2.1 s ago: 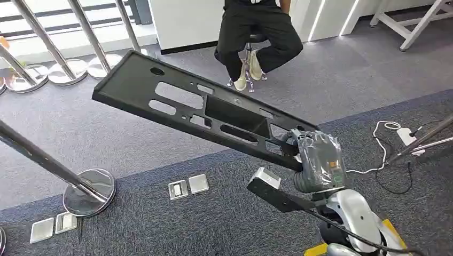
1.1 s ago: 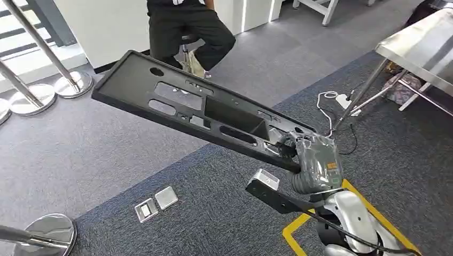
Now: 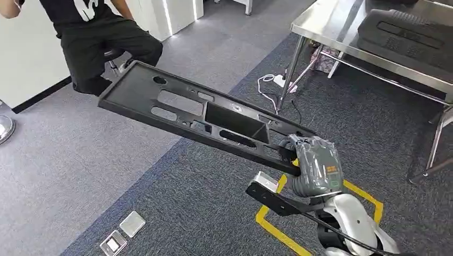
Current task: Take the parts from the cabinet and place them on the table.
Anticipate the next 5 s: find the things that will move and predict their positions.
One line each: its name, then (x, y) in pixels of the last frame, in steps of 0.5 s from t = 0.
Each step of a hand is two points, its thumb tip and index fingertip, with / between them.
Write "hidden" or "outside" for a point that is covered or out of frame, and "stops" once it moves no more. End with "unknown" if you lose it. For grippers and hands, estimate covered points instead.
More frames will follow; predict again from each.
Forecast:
long black plastic panel with cutouts: (212, 120) (210, 120) (211, 118) (212, 116) (208, 116) (202, 114) (195, 114) (191, 116) (187, 117) (184, 116) (180, 115)
right robot hand: (282, 154)/(283, 144) (280, 153)/(282, 142) (282, 153)/(283, 142) (284, 153)/(286, 143) (280, 152)/(285, 141) (276, 150)/(280, 139) (271, 149)/(275, 138) (268, 149)/(272, 137) (266, 149)/(270, 137) (264, 148)/(268, 137) (262, 147)/(266, 136)

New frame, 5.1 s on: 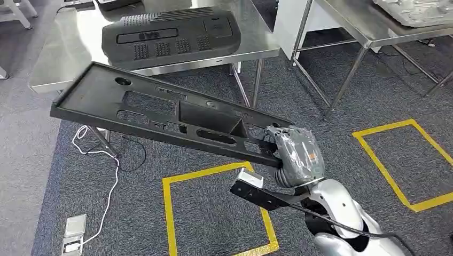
long black plastic panel with cutouts: (180, 115) (181, 118) (174, 121) (173, 123) (172, 125) (182, 126) (176, 124) (185, 122) stops

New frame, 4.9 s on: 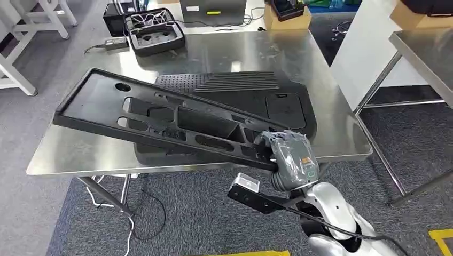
long black plastic panel with cutouts: (179, 121) (193, 120) (188, 120) (187, 120) (189, 120) (189, 118) (193, 111) (180, 113) (196, 111) (210, 107) (219, 104)
right robot hand: (257, 151)/(259, 139) (266, 153)/(268, 142) (262, 152)/(265, 140) (262, 153)/(264, 140) (264, 152)/(266, 140) (262, 147)/(264, 135) (249, 123)/(250, 112) (217, 115)/(216, 104) (223, 116)/(225, 106) (236, 115)/(240, 105) (244, 114)/(250, 100)

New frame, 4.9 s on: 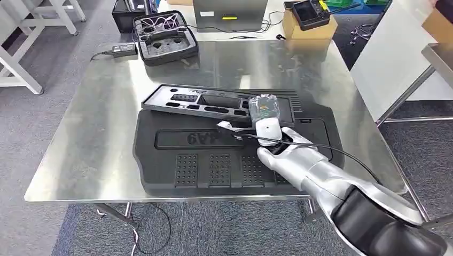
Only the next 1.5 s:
right robot hand: (245, 113)/(250, 102) (239, 115)/(249, 93) (224, 122)/(239, 96) (224, 113)/(241, 78)

